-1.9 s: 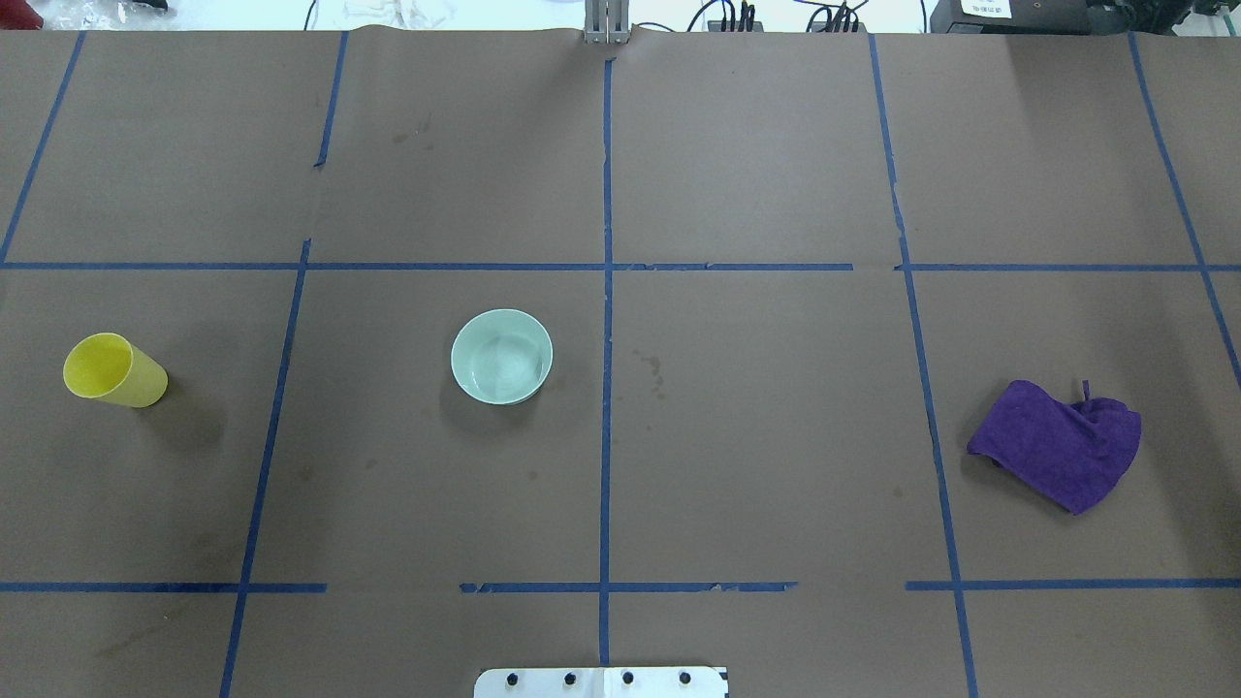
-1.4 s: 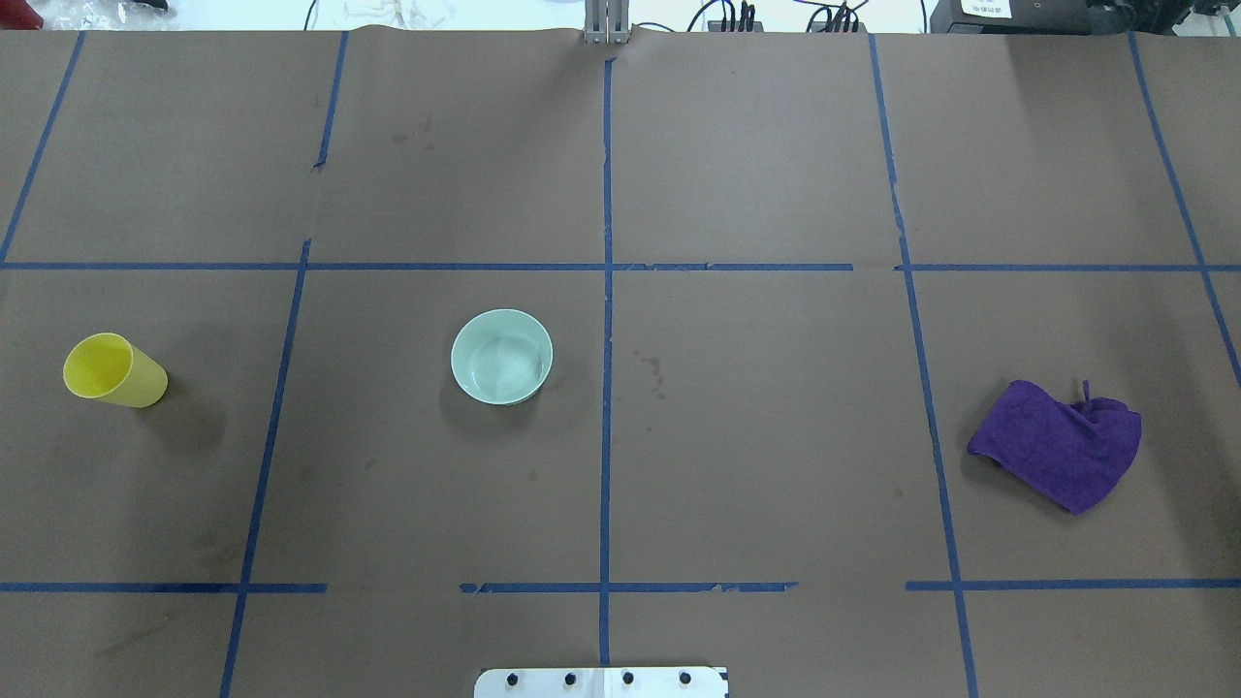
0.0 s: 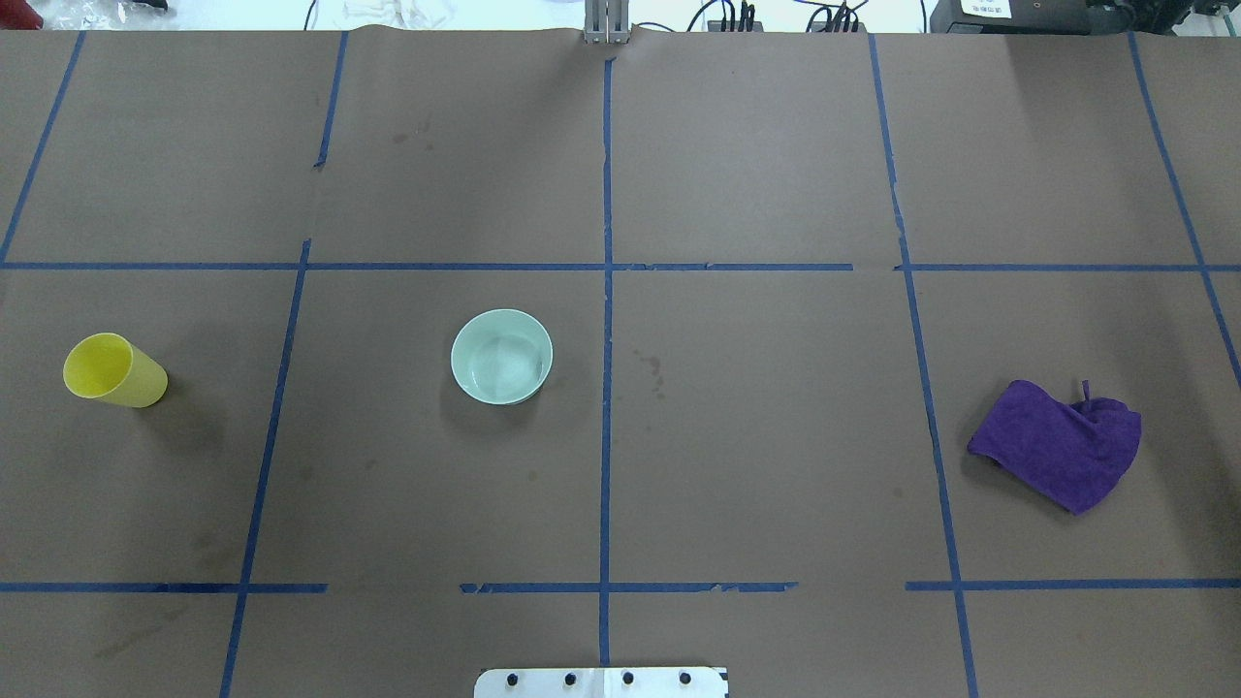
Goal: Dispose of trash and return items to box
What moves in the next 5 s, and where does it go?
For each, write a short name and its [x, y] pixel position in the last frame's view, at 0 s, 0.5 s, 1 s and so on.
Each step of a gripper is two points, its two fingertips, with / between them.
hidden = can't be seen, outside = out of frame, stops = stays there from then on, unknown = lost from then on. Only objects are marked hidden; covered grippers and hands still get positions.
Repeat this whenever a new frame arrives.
yellow plastic cup: [114, 370] [114, 370] [114, 370] [114, 370] [113, 370] [112, 370] [113, 365] [96, 336] [2, 281] hidden hidden
robot's left gripper: outside outside/[67, 312] [26, 344]/[90, 366] [33, 367]/[93, 389] [55, 355]/[112, 377] [73, 359]/[118, 376] [100, 367]/[103, 368] [90, 330]/[93, 331] outside outside outside
robot's right gripper: outside outside outside outside outside outside outside outside outside [1171, 343]/[1236, 346] [1157, 366]/[1224, 371]

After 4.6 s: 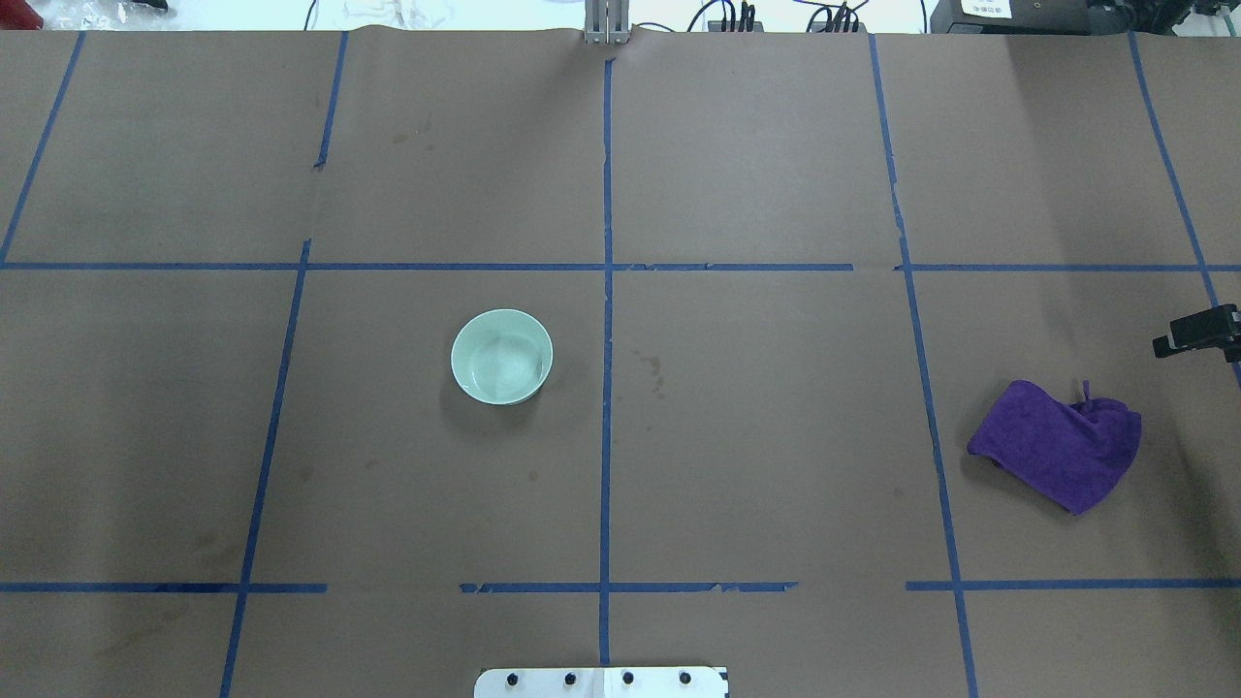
purple cloth: [1057, 444] [1057, 444] [1057, 444] [1055, 444] [1049, 444] [1068, 430] [1101, 408] [1146, 380] [1206, 347] hidden hidden
robot's left gripper: outside outside outside outside outside outside outside [27, 253]/[85, 259] [254, 283]/[312, 277] [388, 333]/[449, 325] [405, 356]/[467, 350]
robot's right gripper: [1157, 350]/[1223, 354] [1160, 372]/[1227, 378] [1103, 394]/[1172, 404] [1043, 417]/[1112, 427] [1036, 422]/[1100, 431] [1067, 432]/[1074, 433] [1106, 424]/[1108, 424] [1211, 365]/[1213, 366] outside outside outside

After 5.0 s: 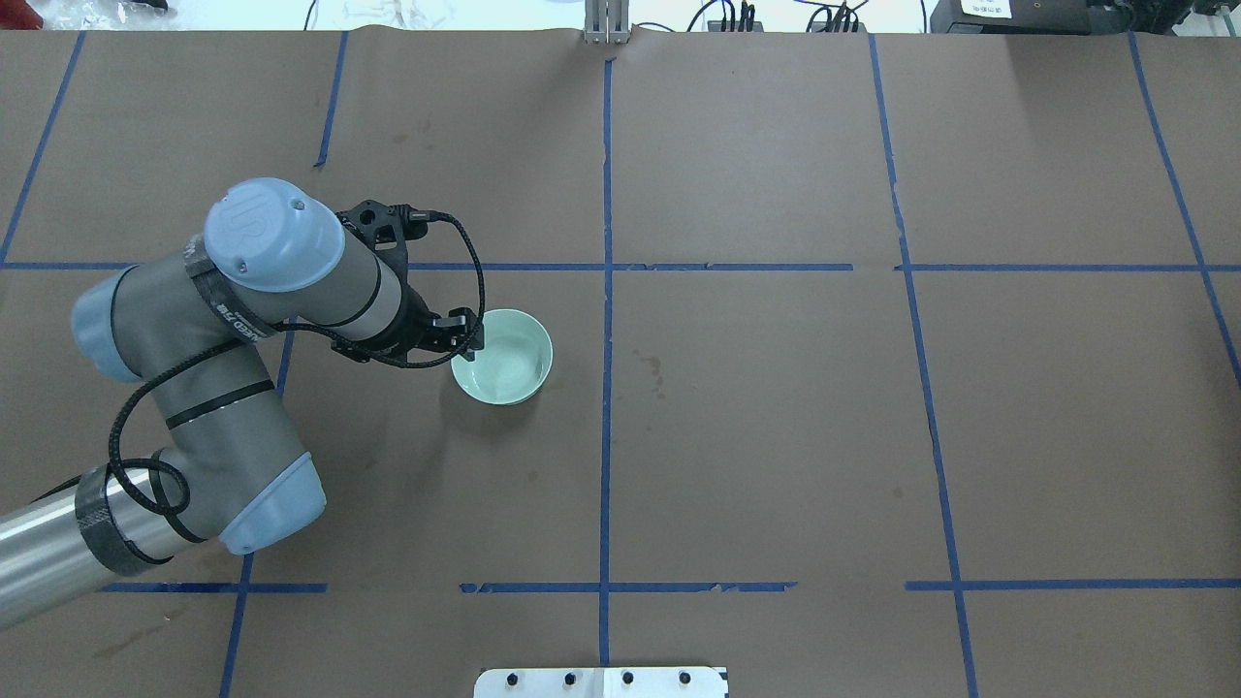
pale green bowl: [502, 357] [502, 357] [505, 365] [498, 357] [461, 303] [308, 237] [69, 196] hidden hidden hidden hidden
robot's left gripper: [407, 357]/[468, 352] [428, 377]/[487, 374] [437, 383]/[490, 381] [465, 382]/[467, 381] [441, 333]/[443, 333] [287, 222]/[290, 222] outside outside outside outside outside

